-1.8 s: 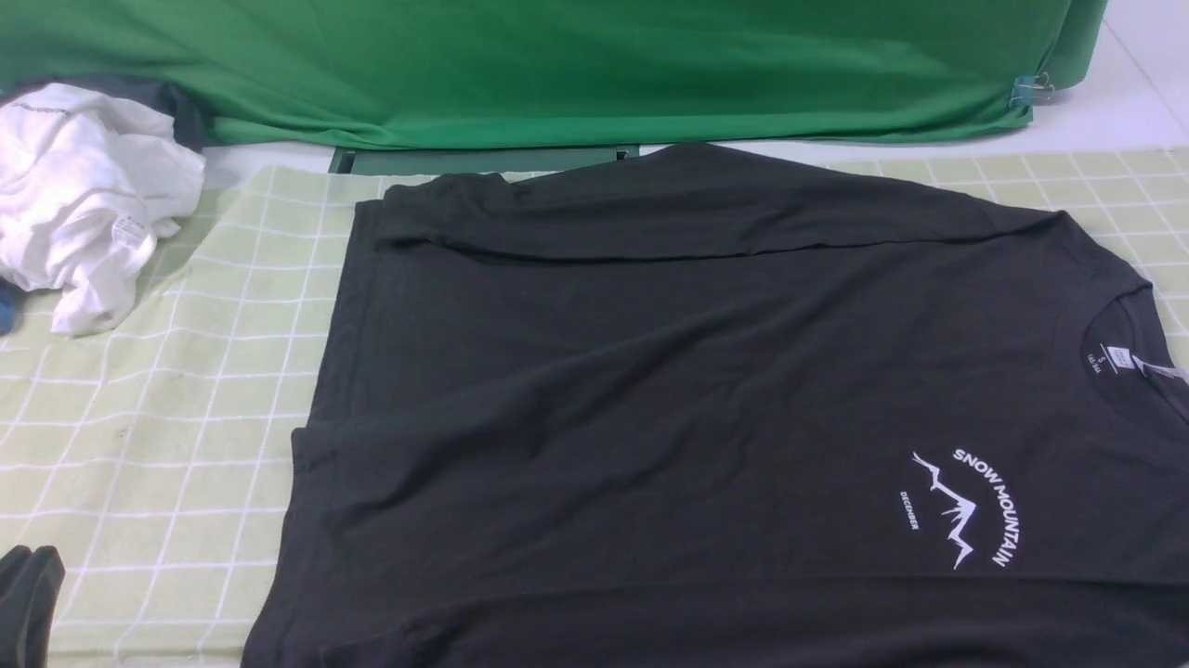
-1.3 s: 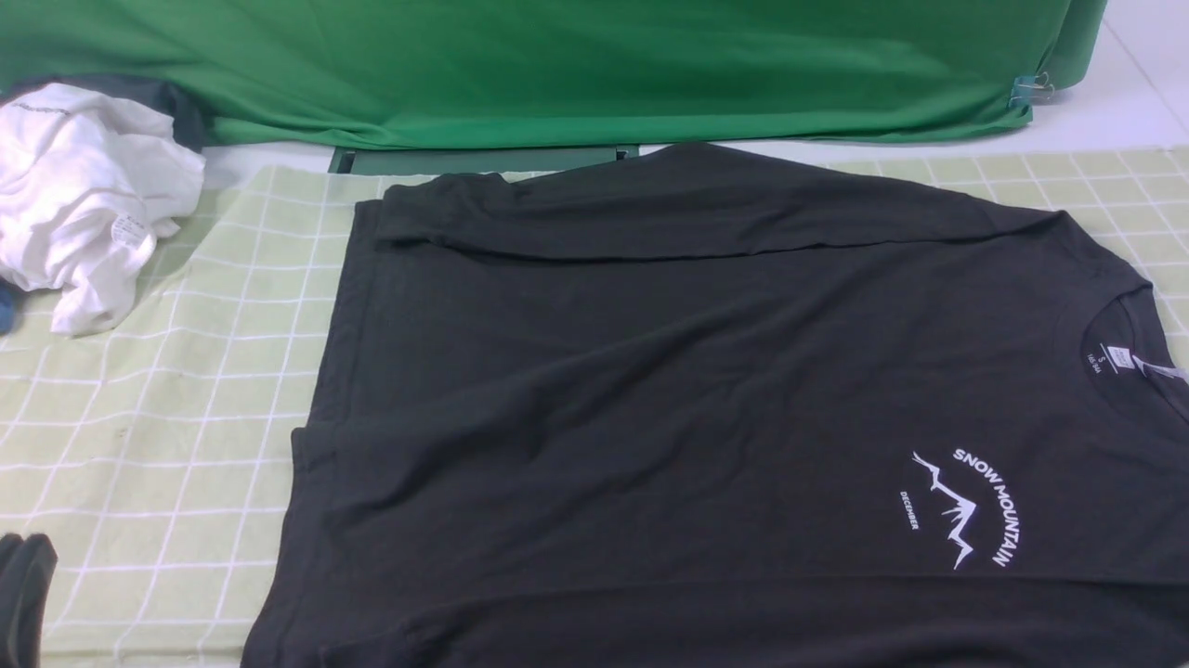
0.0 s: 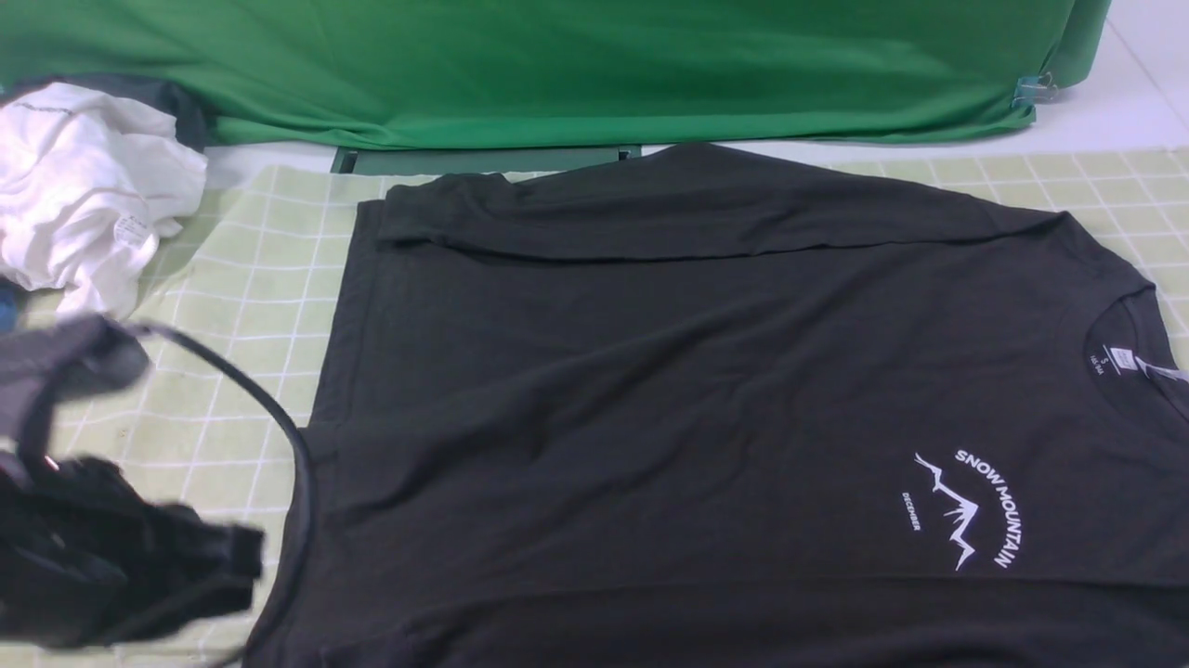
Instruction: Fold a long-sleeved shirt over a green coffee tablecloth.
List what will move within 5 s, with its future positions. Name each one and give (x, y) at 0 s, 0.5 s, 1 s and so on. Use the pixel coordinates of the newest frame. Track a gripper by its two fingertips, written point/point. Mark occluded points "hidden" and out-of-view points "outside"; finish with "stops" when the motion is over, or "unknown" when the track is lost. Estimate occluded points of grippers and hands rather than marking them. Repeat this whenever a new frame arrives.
black long-sleeved shirt: (734, 436) (734, 436) (734, 436) (733, 435) (725, 430) (714, 422) (711, 420) (710, 419) (711, 420) (718, 426) (724, 431)
robot's left gripper: (235, 584)/(236, 584) outside (312, 650)/(381, 662) (363, 664)/(365, 664) (351, 390)/(354, 391) (367, 256)/(369, 257) (339, 261)/(341, 261) (344, 255)/(357, 260) (310, 278)/(337, 286) (366, 623)/(367, 623) outside
robot's right gripper: outside outside (1105, 400)/(1108, 399) (1104, 401)/(1109, 398) (1102, 402)/(1110, 397) (1101, 403)/(1112, 396) (1107, 439)/(1120, 432) (1078, 522)/(1105, 507) (970, 645)/(1044, 582) (909, 650)/(968, 586) (939, 629)/(942, 625)

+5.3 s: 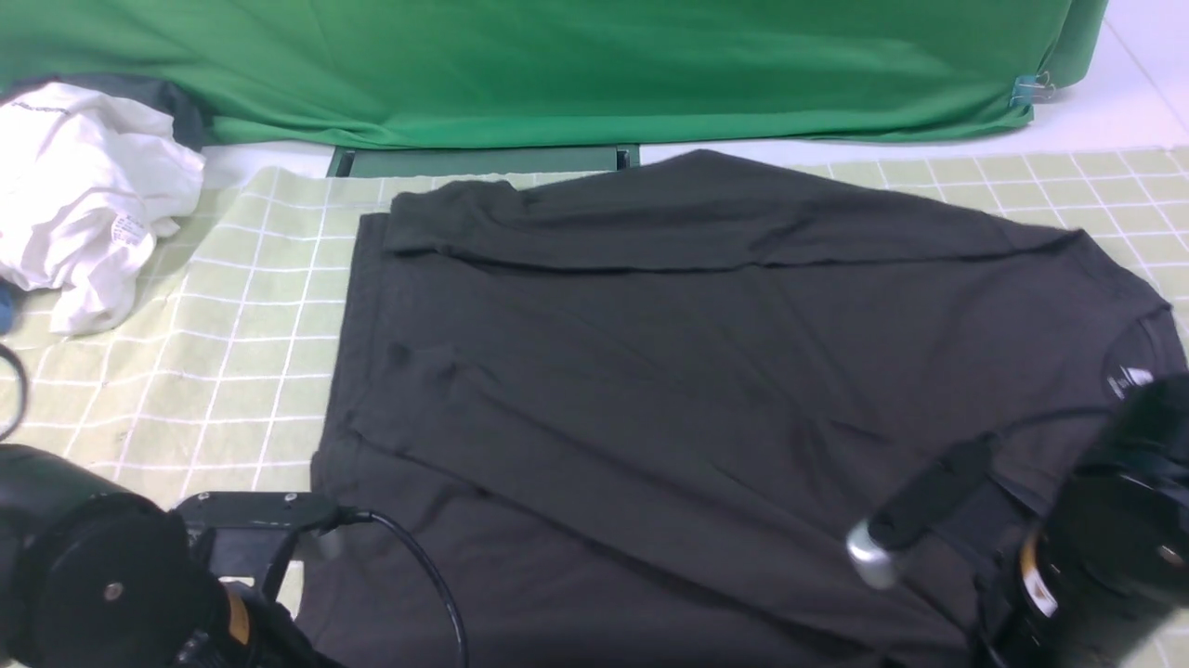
black long-sleeved shirt: (728, 434) (731, 438) (734, 442) (734, 447) (725, 454) stops
robot's left gripper: outside outside outside outside outside outside (211, 368)/(243, 362) (300, 250)/(337, 246) (343, 272)/(402, 269) (378, 269)/(382, 269) (359, 259)/(376, 260)
robot's right gripper: outside outside outside (993, 583)/(1047, 546) (981, 553)/(1036, 517) stops

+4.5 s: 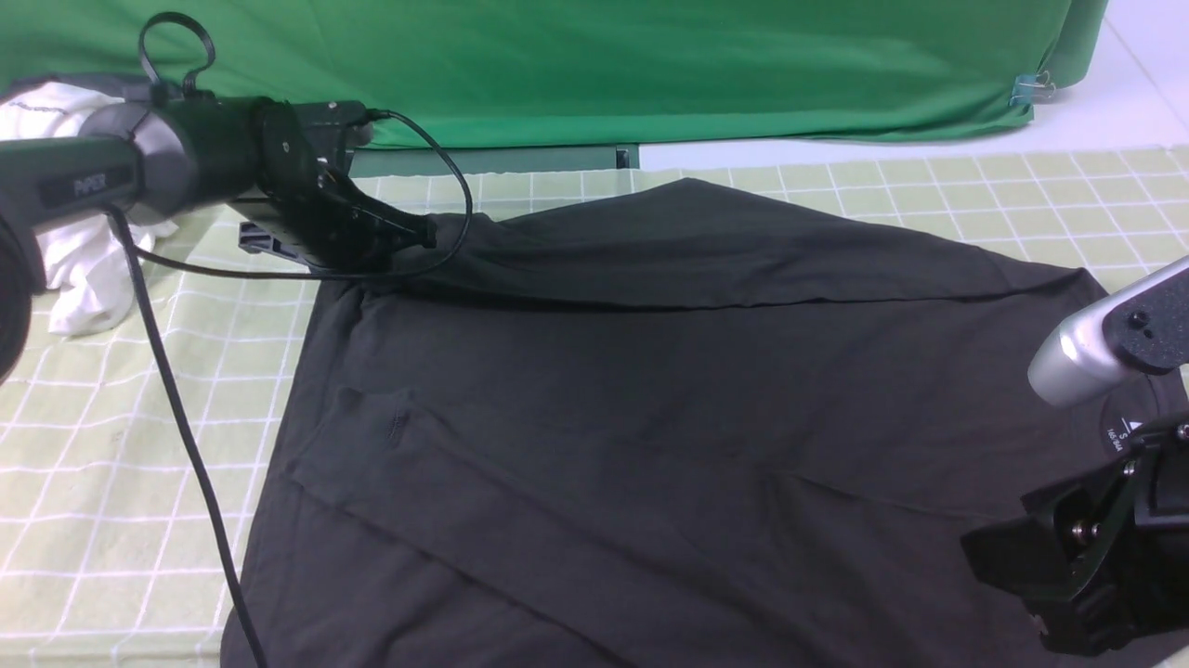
robot's left gripper: (378, 269)/(382, 269) (359, 259)/(376, 260) (348, 263)/(396, 267) (380, 282)/(387, 283) (357, 213)/(361, 213) (365, 270)/(369, 270) (312, 473)/(318, 473) (291, 576)/(337, 574) outside outside outside
robot's right gripper: (974, 550)/(1029, 516) (974, 550)/(1029, 516) (974, 551)/(1029, 516) (974, 550)/(1029, 516) (1024, 506)/(1075, 470) (1132, 387)/(1134, 387) (1123, 398)/(1126, 396) (1102, 399)/(1108, 396) (1099, 400)/(1110, 394) (1082, 387)/(1095, 380) (1080, 403)/(1094, 395)

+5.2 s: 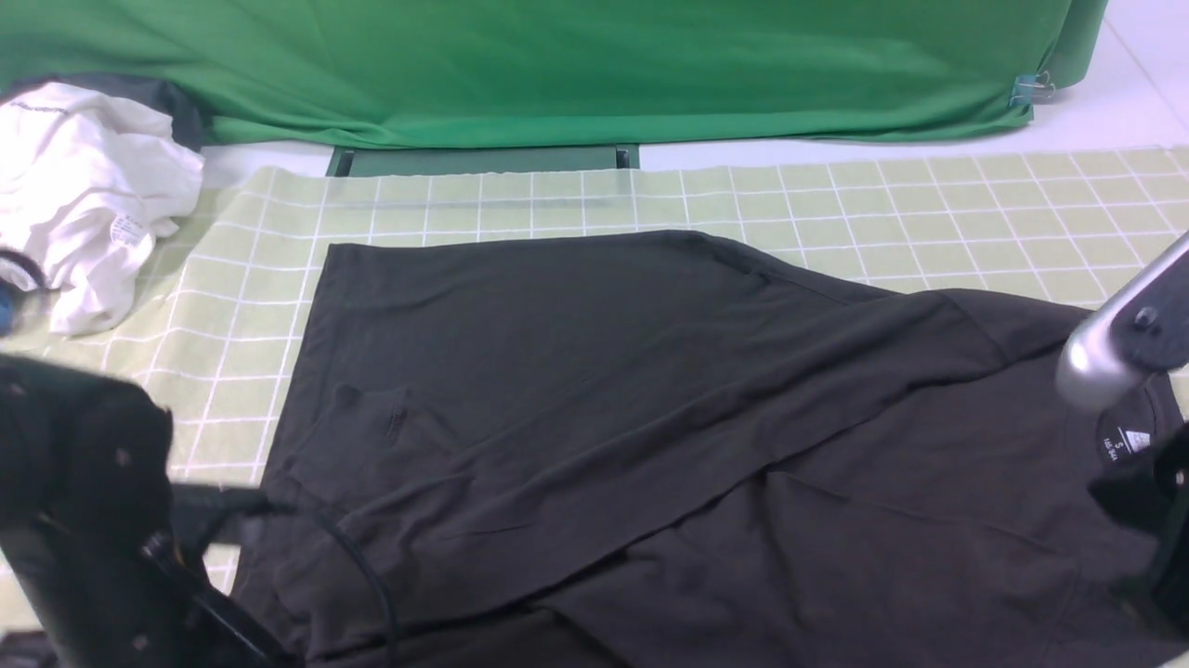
black long-sleeved shirt: (706, 475) (702, 477) (702, 478) (702, 482) (703, 482) (710, 442) (716, 401) (721, 369) stops
robot's left gripper: outside outside outside outside (193, 541)/(196, 541) (320, 305)/(322, 305) (296, 280)/(298, 280) (280, 249)/(309, 245) (478, 273)/(479, 273) (573, 376)/(574, 376) (538, 269)/(540, 269)
robot's right gripper: (1107, 492)/(1119, 480) outside/(983, 652) outside outside (1012, 586)/(1016, 580) (972, 334)/(976, 330) (847, 266)/(851, 262) (797, 253)/(827, 228) (874, 206)/(876, 204) (865, 104)/(865, 104) outside

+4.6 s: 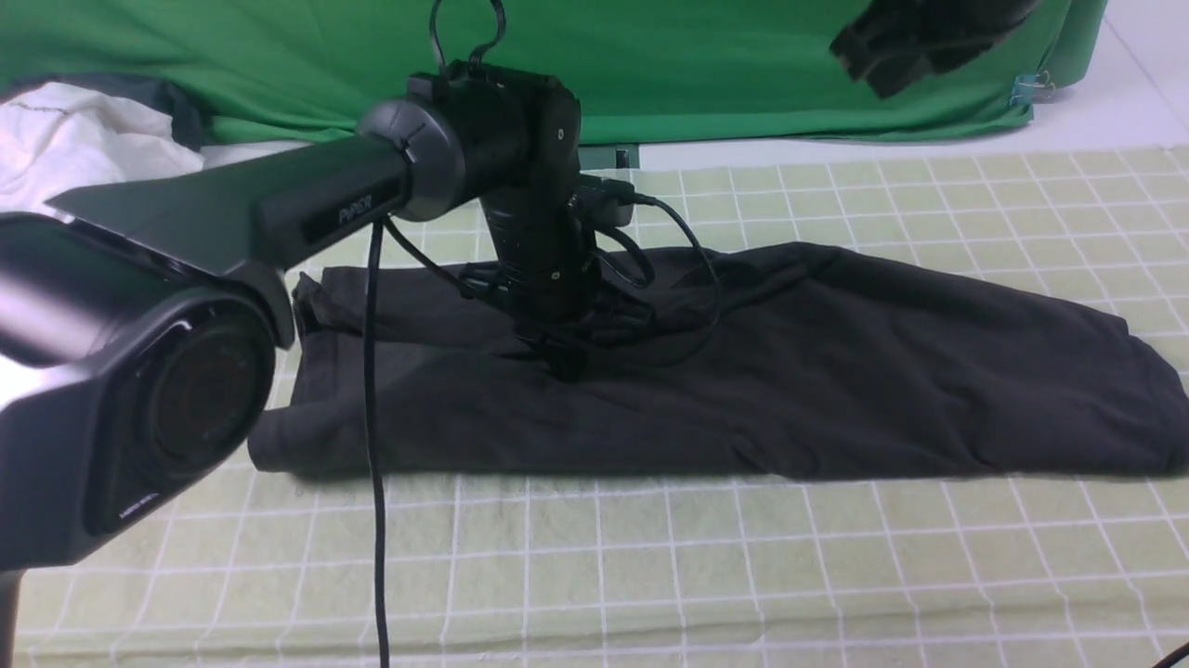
robot's left gripper: (572, 372)/(572, 372) (527, 238)/(528, 238) (495, 230)/(497, 230) (401, 455)/(402, 455) (386, 378)/(388, 378) (407, 434)/(408, 434) (349, 353)/(351, 353) (383, 421)/(385, 421) (388, 449)/(389, 449) stops
robot's right gripper: (876, 76)/(877, 76) outside (959, 138)/(959, 138) (1012, 249)/(1012, 249) (995, 262)/(995, 262) (967, 256)/(967, 255) (961, 225)/(962, 225) (1127, 214)/(1130, 213) (1150, 286)/outside (1119, 360)/(1160, 365) (1152, 305)/(1162, 305)

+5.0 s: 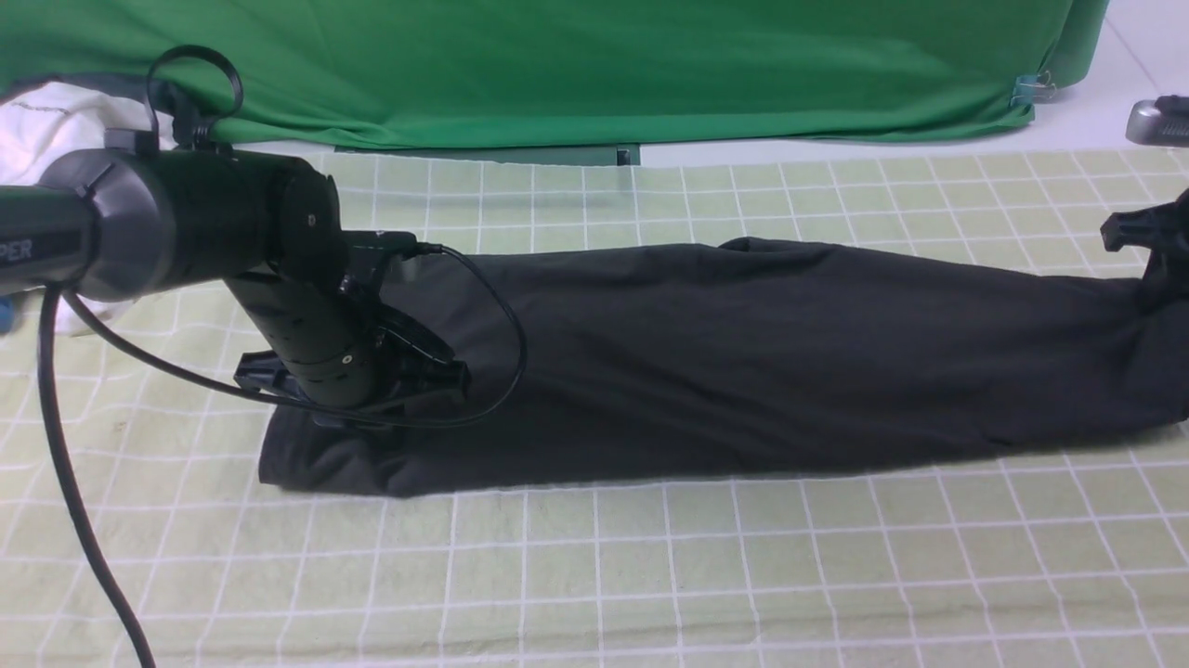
black long-sleeved shirt: (715, 360) (713, 366) (713, 366) (720, 366) (741, 358) (667, 358) (580, 367) (556, 373) stops
robot's left gripper: (388, 450)/(390, 451) (391, 437)/(393, 437) (346, 310)/(348, 310) (263, 265)/(265, 265) (230, 293)/(232, 293) (234, 376)/(236, 376) (115, 357)/(117, 357) outside outside (275, 360)/(277, 360) (397, 436)/(399, 436)
robot's right gripper: (1152, 305)/(1162, 305) (1176, 319)/outside (1128, 395)/outside (1140, 393)/(1149, 394) outside (841, 154)/(850, 155) (487, 289)/(496, 289) (353, 338)/(367, 338) (326, 288)/(378, 291) (685, 112)/(686, 112) (750, 336)/(751, 335)

